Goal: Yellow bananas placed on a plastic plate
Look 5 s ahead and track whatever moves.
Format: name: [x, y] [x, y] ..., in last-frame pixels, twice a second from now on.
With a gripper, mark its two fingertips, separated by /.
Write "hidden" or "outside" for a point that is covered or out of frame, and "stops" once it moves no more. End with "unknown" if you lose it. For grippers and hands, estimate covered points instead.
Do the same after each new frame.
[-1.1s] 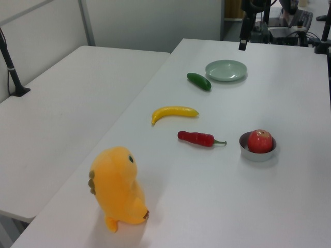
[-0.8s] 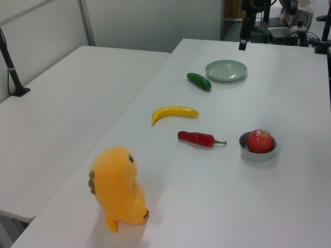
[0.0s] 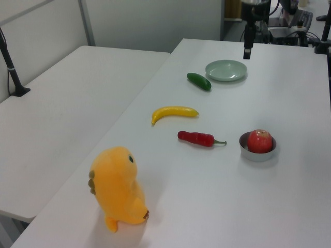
yellow banana: [174, 112] [174, 112] [174, 112] [174, 112] [174, 112] [174, 111] [173, 109] [174, 93] [187, 69] [208, 56] [221, 59]
gripper: [247, 50]/[246, 59] [233, 62]/[232, 71] [203, 66]/[199, 77] [187, 85]/[181, 96] [183, 99]/[177, 111] [182, 105]/[178, 113] [181, 108]/[179, 112] [178, 92]/[176, 96] [195, 65]/[192, 68] [218, 53]/[215, 56] [233, 59]/[229, 62]

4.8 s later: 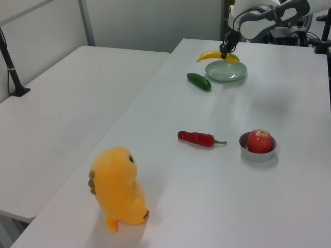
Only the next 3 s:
yellow banana: [218, 55] [224, 62] [227, 67] stops
gripper: [227, 55]/[224, 58] [235, 64]/[231, 67] [239, 61]/[232, 67] [243, 44]/[231, 53] [252, 26]/[238, 32] [257, 27]/[243, 31] [252, 37]/[242, 43]

